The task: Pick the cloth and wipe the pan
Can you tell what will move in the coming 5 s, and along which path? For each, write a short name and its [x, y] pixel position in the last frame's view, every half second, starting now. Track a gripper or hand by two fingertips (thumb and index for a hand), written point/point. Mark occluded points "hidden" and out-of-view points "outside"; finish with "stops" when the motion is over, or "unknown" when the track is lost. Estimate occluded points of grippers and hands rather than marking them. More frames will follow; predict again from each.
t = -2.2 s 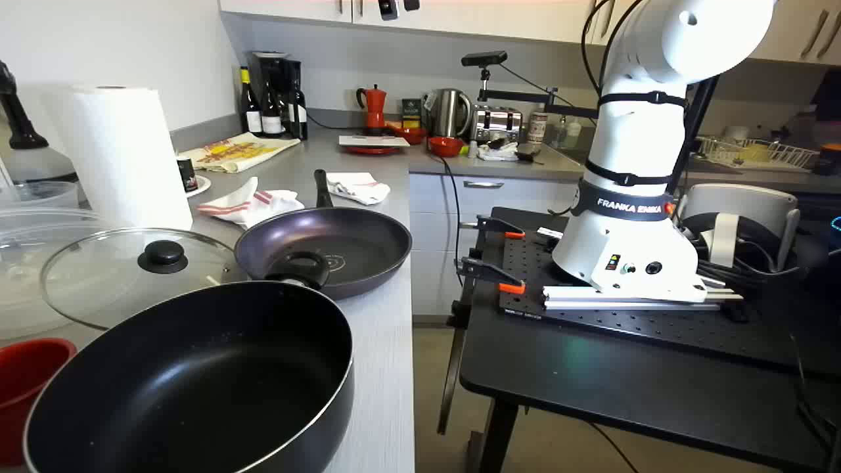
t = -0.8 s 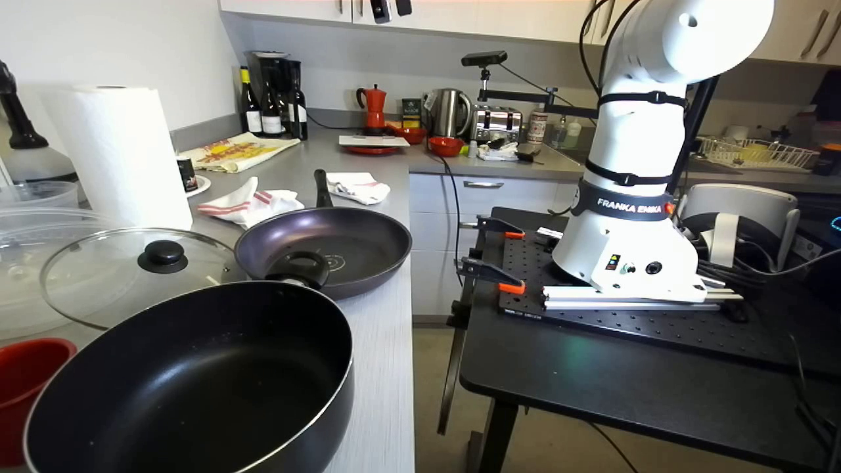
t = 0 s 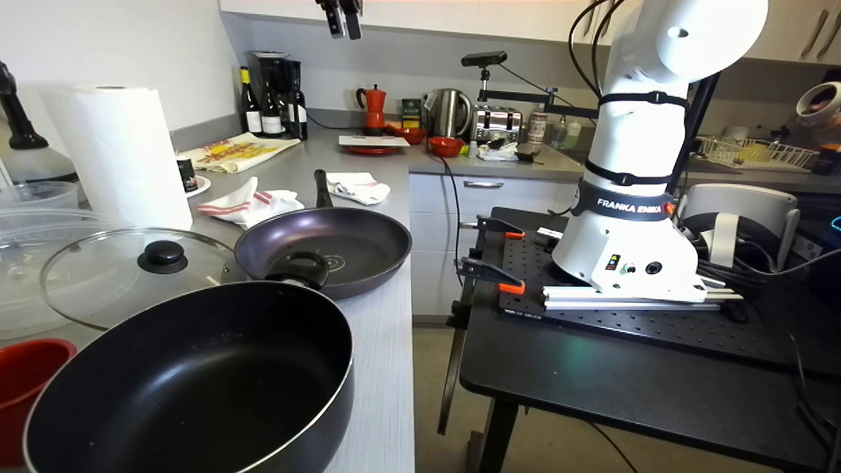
white VR controller: [817, 106] [795, 136] [784, 162] [788, 184] [804, 200] [815, 208] hidden hidden hidden hidden hidden
operator's hand: [820, 105]/[806, 116] [799, 134]/[783, 145] [789, 160]/[774, 171] [793, 183]/[780, 193] [810, 201]/[796, 209] [822, 209]/[808, 217] outside outside outside outside outside
gripper: [355, 39]/[339, 41] [328, 63]/[314, 63] [310, 84]/[300, 85] [287, 105]/[277, 108] [271, 131]/[261, 137] [266, 154]/[255, 162] [266, 172]/[254, 180] [270, 189]/[256, 199] [269, 198]/[255, 208] [259, 196]/[247, 204] [257, 204]/[253, 206]

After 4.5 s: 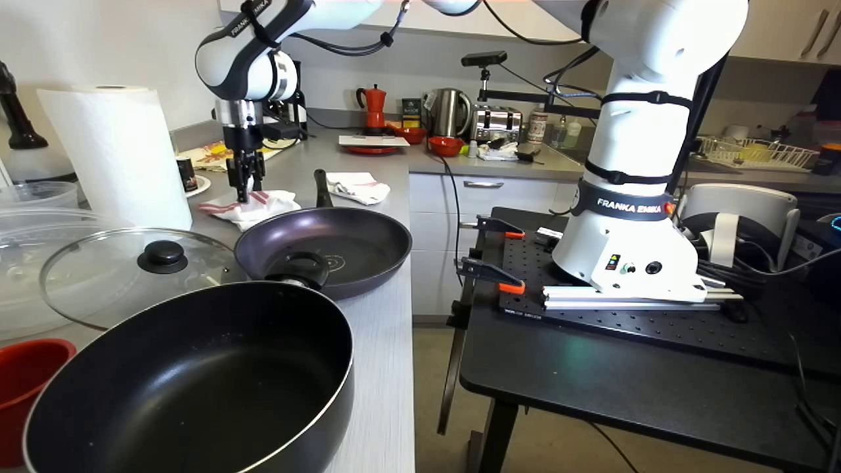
white cloth with red stripes: [251, 208] [250, 203] [249, 198] [249, 190] [252, 176] [258, 166] [279, 173] [309, 186] [334, 203] [336, 204] [337, 211]
white VR controller: hidden hidden hidden [827, 183] hidden hidden hidden hidden hidden [807, 82] [812, 95]
operator's hand: outside outside outside [830, 184]/[815, 194] outside outside outside outside outside [808, 78]/[787, 93] [811, 91]/[792, 105]
gripper: [260, 195]/[247, 204] [257, 203]/[253, 207] [256, 201]/[254, 202] [249, 177]/[247, 178] [246, 156]/[244, 157] [261, 157]/[259, 158] [277, 160]/[277, 161] [307, 174]/[307, 176] [336, 195]/[337, 196] stops

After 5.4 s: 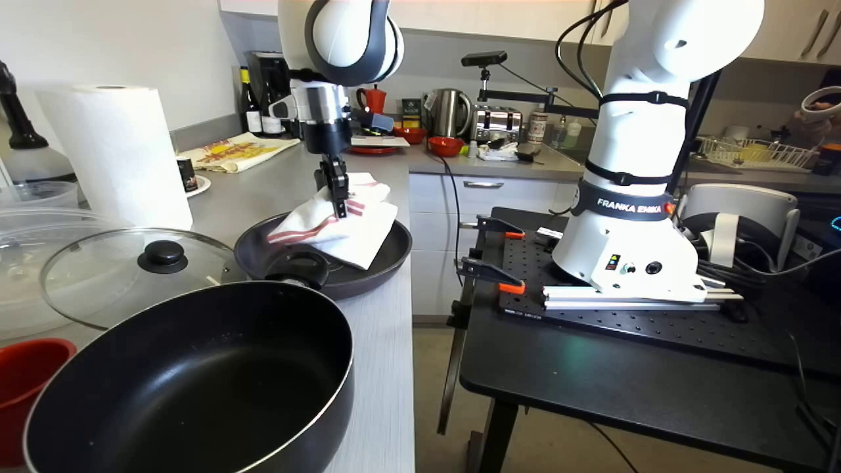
white cloth with red stripes: [339, 227] [341, 247] [339, 250] [339, 246] [340, 235] [334, 237] [313, 251] [305, 257] [311, 249] [320, 240] [334, 234]
white VR controller: [823, 104] [835, 114] [835, 119] [823, 118] [818, 117] [827, 122] hidden hidden hidden [825, 111] [830, 109]
operator's hand: [825, 102]/[808, 116] [837, 114]/[821, 124] outside [824, 117]/[803, 128] [819, 115]/[797, 127] [828, 122]/[808, 131] outside outside outside [825, 110]/[806, 121] [831, 109]/[814, 119]
gripper: [340, 218]/[341, 219] [343, 245]/[344, 247] [341, 252]/[343, 254] [341, 248]/[342, 250] [347, 235]/[347, 237] [343, 236]/[343, 239] [312, 258]/[314, 261] [301, 273]/[303, 276] [306, 264]/[308, 267] [325, 242]/[325, 245] [346, 229]/[346, 232]

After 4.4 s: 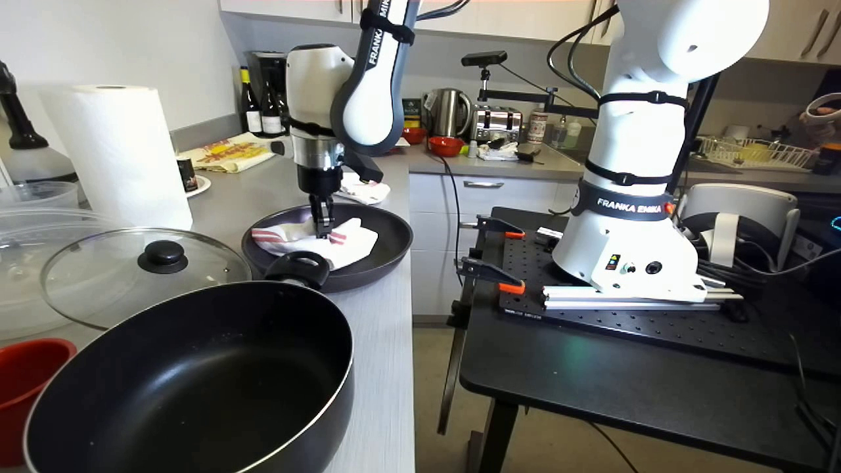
white cloth with red stripes: [317, 242] [331, 235] [345, 228] [333, 240] [321, 251] [323, 258] [331, 260] [342, 249] [355, 237] [362, 226] [357, 226]
white VR controller: [824, 112] [829, 109] [834, 107] hidden hidden hidden hidden [828, 95] [818, 94] [817, 91] [829, 98]
operator's hand: [824, 110]/[804, 121] [830, 109]/[812, 120] [836, 108]/[820, 118] outside outside outside outside [831, 95]/[814, 110] [819, 92]/[803, 107] [817, 88]/[802, 104] [830, 97]/[814, 110]
gripper: [321, 246]/[322, 248] [341, 231]/[341, 234] [352, 228]/[352, 231] [337, 241]/[338, 244] [325, 256]/[327, 259] [326, 271]/[329, 274] [334, 274]/[337, 277] [348, 258]/[350, 260] [361, 241]/[362, 243] [367, 226]/[367, 228] [362, 224]/[361, 226]

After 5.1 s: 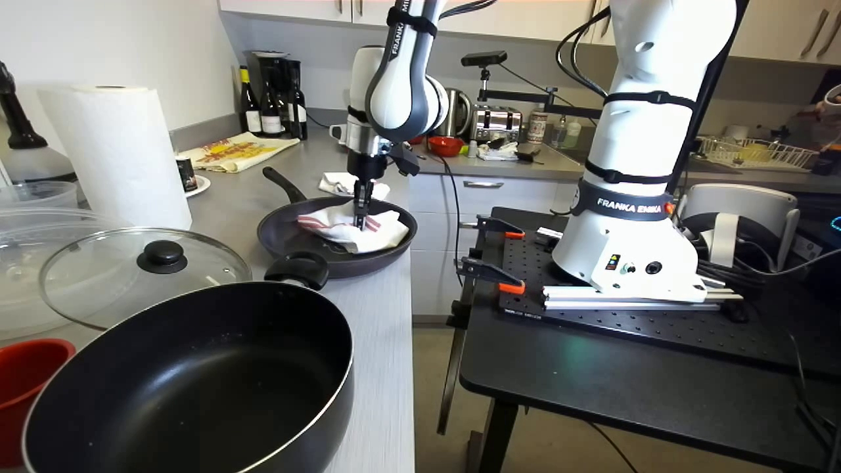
white cloth with red stripes: [355, 227] [342, 238] [330, 248] [323, 256] [316, 265] [311, 266] [308, 265] [300, 252] [289, 233] [294, 202] [310, 166]
purple frying pan: [335, 234] [335, 235] [334, 236] [329, 243] [325, 249] stops
white VR controller: [833, 100] hidden hidden hidden [834, 105] hidden hidden hidden [821, 55] [804, 63] [771, 77]
operator's hand: [834, 100]/[817, 112] outside outside outside [837, 105]/[821, 117] outside outside outside [820, 54]/[802, 66] [802, 60]/[785, 73] [769, 74]/[755, 87]
gripper: [358, 228]/[358, 230] [341, 246]/[342, 249] [332, 263]/[334, 266] [323, 279]/[325, 281] [319, 287]/[322, 289] [319, 286]/[323, 287] [316, 281]/[320, 282] [312, 275]/[317, 276] [299, 241]/[303, 243] [294, 193]/[296, 195] [312, 158]/[312, 161]

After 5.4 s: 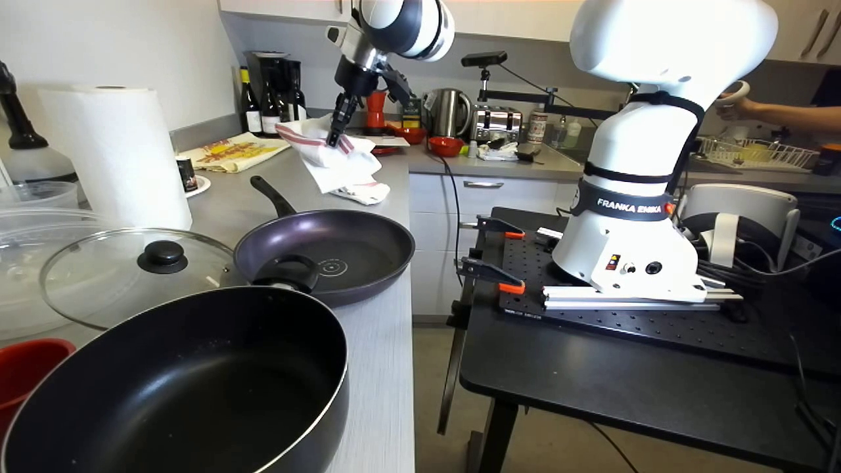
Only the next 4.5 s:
white cloth with red stripes: [334, 155] [336, 153] [323, 168] [308, 184] [293, 201] stops
white VR controller: [731, 96] [704, 132] [706, 144] [710, 154] [715, 164] [731, 142] [748, 119] [769, 100] [807, 95] [833, 92]
operator's hand: [733, 100]/[719, 110] [709, 137]/[697, 146] [710, 146]/[699, 156] [714, 154]/[704, 164] [717, 162]/[708, 172] [733, 139]/[723, 151] [748, 116]/[737, 129] [769, 97]/[757, 111] [809, 94]/[796, 107] [836, 92]/[821, 105]
gripper: [330, 145]/[329, 147] [334, 141]/[333, 142] [311, 171]/[309, 172] [300, 186]/[299, 187] [297, 203]/[295, 204] [298, 202]/[294, 205] [303, 200]/[291, 208] [314, 191]/[302, 202] [334, 171]/[323, 183] unknown

